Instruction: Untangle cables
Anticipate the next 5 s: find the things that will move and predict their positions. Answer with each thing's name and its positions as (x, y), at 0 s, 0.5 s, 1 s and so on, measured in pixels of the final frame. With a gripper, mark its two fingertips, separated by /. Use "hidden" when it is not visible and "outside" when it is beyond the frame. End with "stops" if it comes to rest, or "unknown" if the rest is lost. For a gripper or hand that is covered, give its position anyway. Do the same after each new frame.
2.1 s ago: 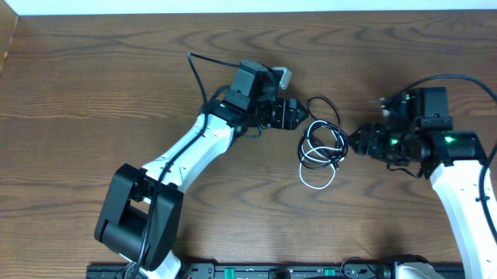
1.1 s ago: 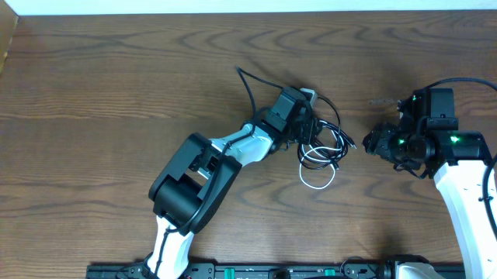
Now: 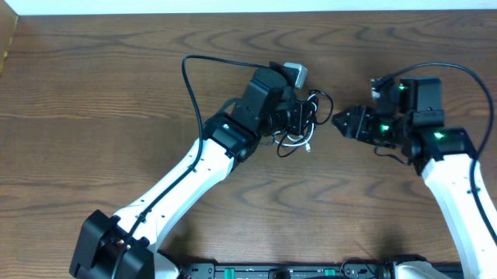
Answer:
white cable: (301, 126) (290, 128) (281, 131) (286, 134) (287, 132) (299, 135) (313, 143) (328, 150) (332, 153) (332, 153) (314, 141)
short black cable: (301, 129) (285, 137) (272, 145) (274, 146) (280, 146) (300, 153) (322, 161) (344, 169) (351, 172) (351, 172) (321, 166)
looped black cable: (312, 114) (300, 112) (290, 111) (298, 115) (301, 113) (309, 116) (318, 122) (326, 128) (329, 130) (329, 130) (304, 137)
robot's left gripper: (309, 105)/(310, 106) (305, 112)/(306, 112) (288, 106)/(289, 106) (298, 110)/(299, 110) (298, 106)/(299, 106) (302, 93)/(302, 93) (274, 70)/(274, 70) (284, 102)/(291, 102) (294, 127)/(314, 127) (315, 128)/(316, 128) (322, 85)/(323, 86)
robot's right gripper: (334, 119)/(350, 124) (333, 111)/(346, 116) (353, 117)/(375, 126) (314, 115)/(331, 109) (301, 117)/(315, 108) (317, 118)/(336, 124) (354, 132)/(369, 138) (356, 131)/(377, 140) (365, 131)/(391, 143) (363, 133)/(388, 144) (332, 124)/(353, 131)

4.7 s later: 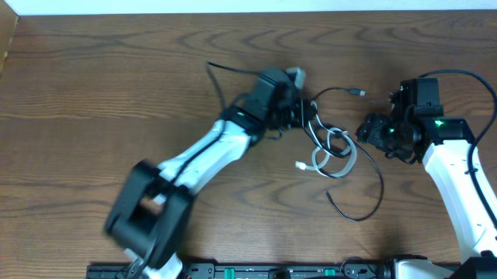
white cable: (329, 149) (306, 138) (293, 128) (286, 118) (273, 102) (258, 99) (251, 112) (227, 124) (203, 138) (193, 145) (193, 147)
short black cable: (349, 170) (307, 164) (300, 163) (307, 163) (317, 166) (335, 170) (350, 167) (353, 158) (335, 154) (322, 153) (322, 153)
looped black cable: (327, 128) (293, 141) (280, 144) (278, 142) (284, 144) (300, 144) (316, 142) (320, 141) (303, 137) (292, 134) (292, 134)
robot's left gripper: (315, 109)/(316, 109) (322, 85)/(323, 86) (308, 76)/(309, 76) (293, 64)/(294, 64) (253, 44)/(254, 44) (206, 44)/(207, 44) (180, 67)/(181, 66) (148, 94)/(150, 94) (141, 103)/(142, 102) (181, 105)/(196, 104) (246, 138)/(259, 139)
robot's right gripper: (358, 131)/(381, 141) (322, 116)/(342, 122) (301, 122)/(319, 126) (292, 136)/(306, 140) (309, 150)/(322, 154) (330, 153)/(344, 158) (364, 154)/(377, 159) (389, 140)/(401, 146) (375, 122)/(384, 125) (363, 120)/(379, 127) (364, 123)/(382, 130)

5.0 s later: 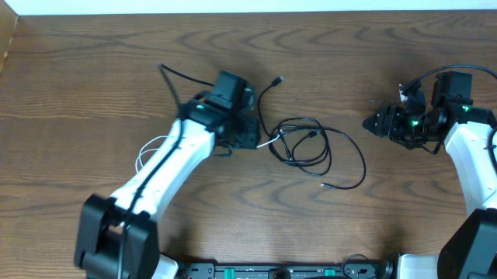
white cable: (193, 147) (193, 147) (193, 146) (199, 146) (212, 146) (221, 152) (221, 157) (219, 159) (222, 156) (267, 165) (305, 170)
short black cable: (322, 153) (322, 153) (323, 156) (309, 154) (283, 136) (273, 123) (261, 118) (252, 117) (257, 109) (235, 76) (194, 79)
looped black cable: (292, 134) (292, 134) (294, 134) (286, 137) (262, 138) (269, 134) (265, 134) (257, 133) (262, 125) (303, 122) (331, 128)
robot's left gripper: (246, 138)/(259, 139) (269, 153)/(280, 151) (278, 156)/(279, 156) (280, 127)/(281, 126) (283, 85)/(284, 86) (266, 65)/(267, 66) (258, 62)/(259, 63) (241, 58)/(243, 58) (245, 49)/(247, 50) (196, 46)/(197, 46) (152, 46)/(154, 45)
robot's right gripper: (364, 123)/(382, 130) (364, 124)/(382, 132) (364, 126)/(382, 133) (352, 115)/(366, 121) (334, 106)/(349, 107) (307, 112)/(325, 108) (274, 117)/(290, 112) (281, 124)/(299, 123) (255, 132)/(274, 126) (320, 130)/(341, 135) (358, 131)/(385, 137)

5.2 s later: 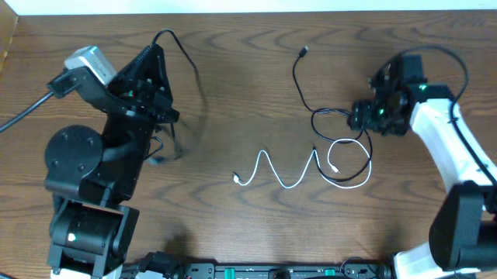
short black cable: (178, 93) (240, 104) (262, 122) (286, 119) (316, 49) (425, 45) (467, 59) (476, 70) stops
robot's left gripper: (156, 49)/(158, 49) (218, 57)/(219, 57) (266, 86)/(266, 87) (270, 91)/(277, 99) (270, 91)/(281, 100) (260, 99)/(274, 105) (249, 100)/(266, 103) (248, 99)/(266, 102) (245, 101)/(263, 103) (224, 117)/(244, 114) (223, 117)/(243, 113)
robot's right gripper: (349, 121)/(375, 124) (313, 100)/(327, 89) (286, 109)/(293, 79) (293, 71)/(293, 71) outside outside outside outside outside (366, 63)/(394, 66) (342, 106)/(365, 100)

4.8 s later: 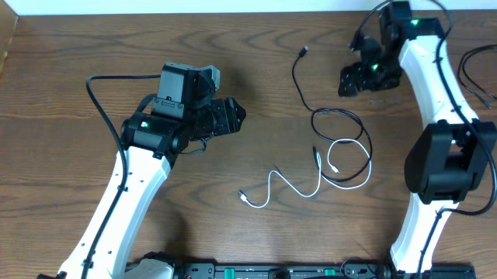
looped black cable: (334, 130) (334, 130) (331, 127) (333, 111) (351, 90) (350, 95) (349, 101) (349, 103) (349, 103) (349, 106) (351, 122)
robot's right gripper: (341, 95)/(367, 90) (339, 118)/(360, 109) (345, 120)/(354, 115) (353, 114)/(353, 114) (390, 20)/(390, 20) (388, 66)/(410, 70) (379, 111)/(398, 116) (367, 111)/(381, 115) (364, 106)/(376, 109) (367, 118)/(372, 119) (379, 152)/(379, 152)

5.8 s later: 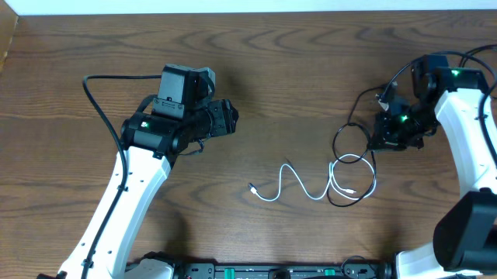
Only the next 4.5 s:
white cable: (321, 181) (332, 186) (348, 179) (361, 191) stops
looped black cable: (355, 148) (366, 143) (378, 134) (391, 156) stops
robot's left gripper: (214, 118)/(236, 115) (214, 118)/(236, 115) (214, 118)/(236, 115) (218, 121)/(240, 120) (284, 153)/(298, 169) (324, 175)/(332, 191) (354, 188)/(360, 205) (356, 189)/(365, 206) (365, 195)/(373, 213) (357, 195)/(358, 197)
robot's right gripper: (369, 147)/(369, 147) (377, 132)/(377, 132) (398, 101)/(398, 101) (397, 137)/(397, 137) (396, 140)/(396, 140) stops

